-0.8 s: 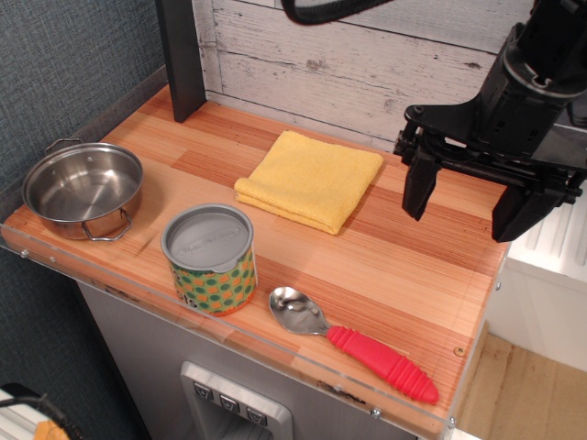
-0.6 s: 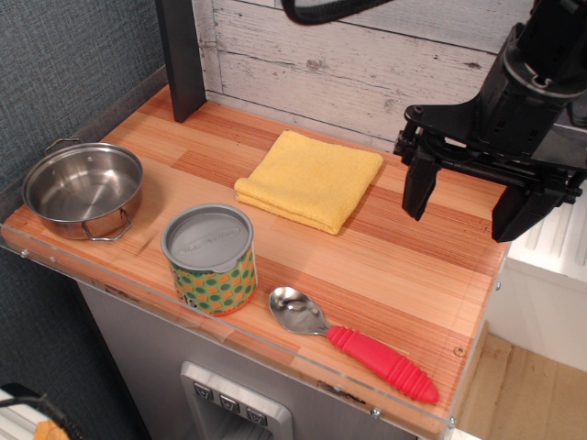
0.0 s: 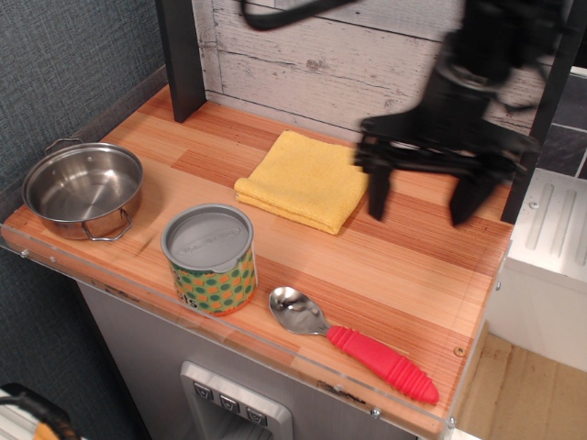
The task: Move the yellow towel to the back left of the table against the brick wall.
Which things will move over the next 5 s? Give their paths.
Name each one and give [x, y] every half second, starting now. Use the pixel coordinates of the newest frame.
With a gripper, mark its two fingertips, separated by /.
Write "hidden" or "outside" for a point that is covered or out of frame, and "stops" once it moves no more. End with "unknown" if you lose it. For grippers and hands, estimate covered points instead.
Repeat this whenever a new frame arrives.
yellow folded towel: [310, 181] [310, 181] [310, 181] [310, 181] [302, 178] [271, 173] [244, 166] [221, 158] [206, 152] stops
black robot gripper: [377, 219]/[457, 225] [310, 189]/[371, 172] [307, 188]/[343, 177] [304, 186]/[316, 182] [293, 187]/[301, 183] [262, 184]/[269, 180] [235, 176]/[242, 173] [212, 169]/[219, 165] [196, 163]/[204, 159] [185, 151]/[208, 138] [172, 134]/[216, 110]

